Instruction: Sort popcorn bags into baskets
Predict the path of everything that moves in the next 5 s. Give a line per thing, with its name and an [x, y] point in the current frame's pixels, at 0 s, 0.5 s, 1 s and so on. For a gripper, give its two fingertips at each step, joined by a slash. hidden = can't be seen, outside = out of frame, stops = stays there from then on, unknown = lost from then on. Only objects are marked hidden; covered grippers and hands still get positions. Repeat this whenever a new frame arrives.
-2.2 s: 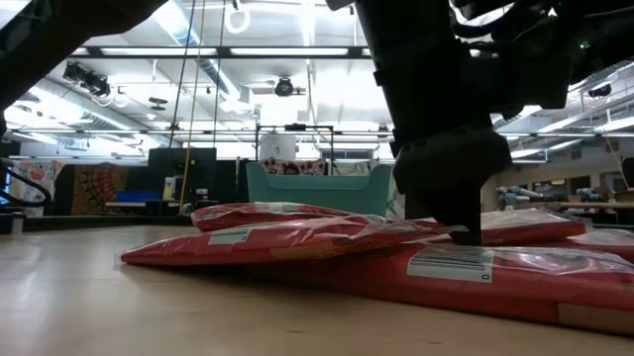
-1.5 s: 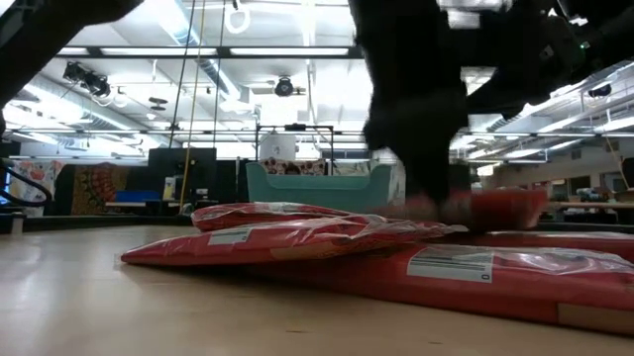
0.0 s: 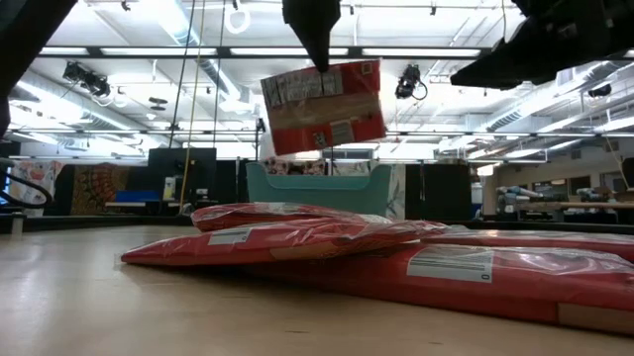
red popcorn bag: [323, 108] [332, 126] [317, 158] [307, 173] hidden hidden hidden hidden hidden hidden hidden
red popcorn bag: [277, 218] [277, 218] [277, 218] [277, 218] [277, 218] [277, 218] [277, 218] [277, 218] [280, 218] [294, 216] [320, 203]
red popcorn bag: [285, 242] [285, 242] [285, 242] [285, 242] [285, 242] [285, 242] [285, 242] [285, 242] [288, 242] [307, 239] [339, 232]
robot's left gripper: [323, 73]/[323, 73] [331, 98]/[331, 98] [319, 140]/[319, 140] [310, 164]/[310, 165] [316, 136]/[317, 137] [323, 100]/[322, 96] [275, 107]/[274, 106] [250, 160]/[239, 158] [236, 186]/[189, 216] [248, 220]/[214, 250] [253, 230]/[252, 231]
robot's right gripper: [456, 76]/[450, 81] [457, 79]/[451, 84] [457, 81]/[451, 86] [459, 85]/[452, 89] [459, 86]/[453, 90] [465, 85]/[457, 92] [466, 90]/[458, 97] [459, 87]/[452, 94] stops

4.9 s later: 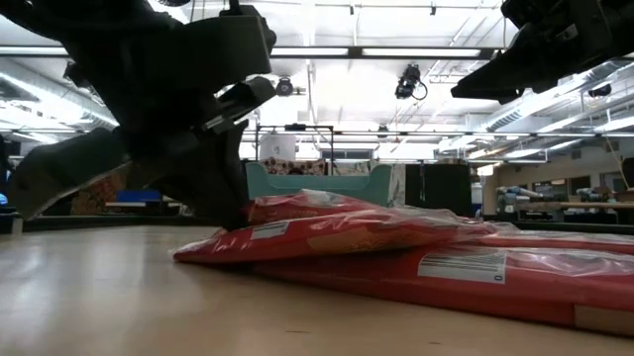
red popcorn bag: [319, 209] [323, 173] [340, 124] [375, 84] [390, 93] [389, 89] [387, 63] [370, 57] [332, 81] [315, 128] [306, 134]
red popcorn bag: [335, 235] [357, 206] [391, 137] [438, 69] [401, 187] [364, 273] stops
robot's left gripper: [249, 233]/[247, 235] [284, 148]/[284, 148] [325, 106]/[325, 106] [358, 59]/[358, 59] [364, 57]/[367, 49] [361, 76]/[370, 61] [365, 77]/[371, 69] [346, 68]/[347, 65] [321, 93]/[323, 92] [304, 135]/[306, 133] [299, 139]/[301, 138]
robot's right gripper: [456, 86]/[450, 93] [466, 83]/[452, 90] [438, 94]/[424, 96] [434, 63]/[416, 69] [415, 72]/[413, 73] [417, 47]/[413, 50] [415, 23]/[411, 28] [421, 47]/[418, 54] [428, 70]/[425, 74] [422, 71]/[419, 76] [422, 72]/[418, 76]

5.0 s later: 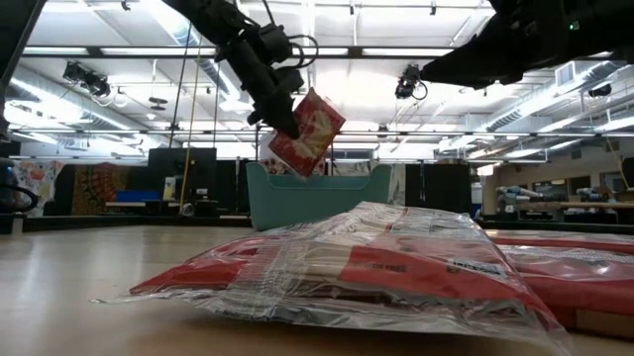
red popcorn bag: [306, 134] [300, 125] [299, 135] [300, 156] [301, 167] [303, 181] [311, 193] stops
red popcorn bag: [363, 275] [363, 275] [363, 275] [363, 275] [363, 275] [363, 275] [363, 275] [363, 275] [363, 275] [361, 276] [350, 282]
robot's left gripper: [299, 139]/[301, 138] [297, 118]/[297, 118] [283, 139]/[283, 139] [281, 163]/[281, 163] [283, 172]/[283, 174] [295, 151]/[297, 158] [339, 126]/[341, 124] [313, 132]/[310, 129] [257, 143]/[255, 145] [253, 92]/[251, 92] [235, 62]/[230, 61]
robot's right gripper: [422, 72]/[418, 76] [414, 79]/[412, 83] [414, 77]/[411, 82] [416, 78]/[412, 84] [416, 80]/[412, 86] [416, 80]/[412, 86] [422, 99]/[417, 103] [458, 132]/[448, 135] [439, 119]/[430, 121] [416, 175]/[412, 174] [460, 206]/[459, 199]

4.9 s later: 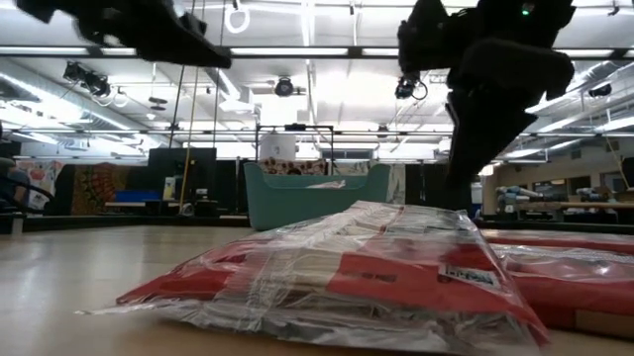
red popcorn bag: [353, 281] [339, 287] stops
red popcorn bag: [543, 245] [543, 245] [546, 244] [542, 229] [445, 171] [341, 134] [309, 148] [315, 174] [317, 184] stops
robot's left gripper: [235, 64]/[231, 63] [238, 68]/[233, 67] [231, 77]/[226, 77] [184, 40]/[180, 38] [168, 41]/[164, 38] stops
robot's right gripper: [449, 195]/[448, 191] [497, 262]/[499, 240] [520, 264]/[517, 248] [514, 243]/[513, 243] [414, 140]/[414, 140] [306, 108]/[306, 108] [297, 132]/[297, 132] [309, 167]/[309, 165] [298, 146]/[300, 141] [263, 109]/[265, 113] [330, 141]/[337, 161]

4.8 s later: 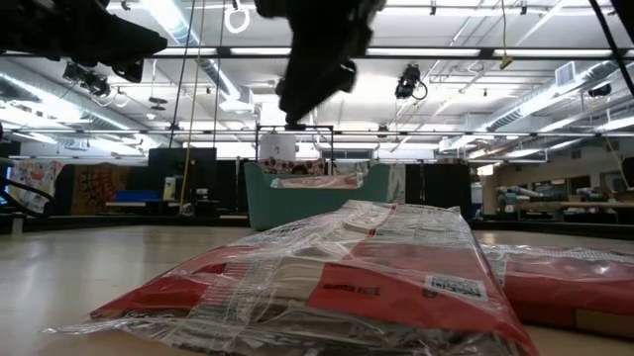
red popcorn bag: [337, 289] [337, 289] [321, 292] [283, 301] [283, 296] [295, 219] [333, 123] [360, 114] [347, 150] [329, 171] [318, 180]
robot's right gripper: [283, 111]/[289, 123] [384, 169]/[395, 202] [374, 178]/[384, 220] [385, 195]/[390, 219] [410, 233]/[410, 235] [382, 144]/[382, 145] [333, 54]/[333, 54] [359, 64]/[359, 64] [336, 109]/[336, 109] [289, 154]/[290, 155] [292, 131]/[298, 137]

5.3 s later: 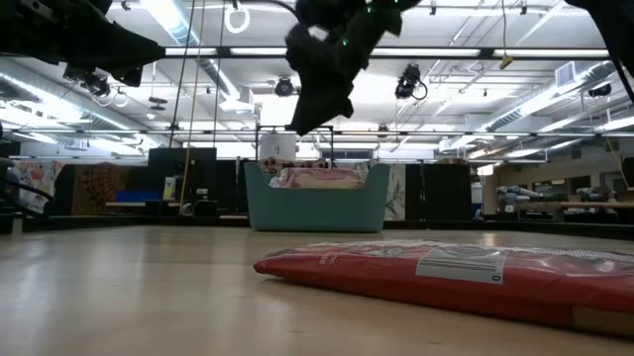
red popcorn bag: [479, 283] [479, 283] [472, 278] [463, 271] [453, 262] [440, 244] [442, 244] [450, 239] [433, 215] [371, 157] [316, 109]
robot's right gripper: [291, 124]/[297, 132] [321, 117]/[329, 133] [394, 129]/[396, 147] [431, 211]/[411, 216] [441, 250]/[431, 241] [393, 206]/[394, 200] [347, 228]/[358, 218] [386, 260]/[390, 247] [381, 236]/[381, 235] [312, 129]/[312, 129] [288, 99]/[288, 99]

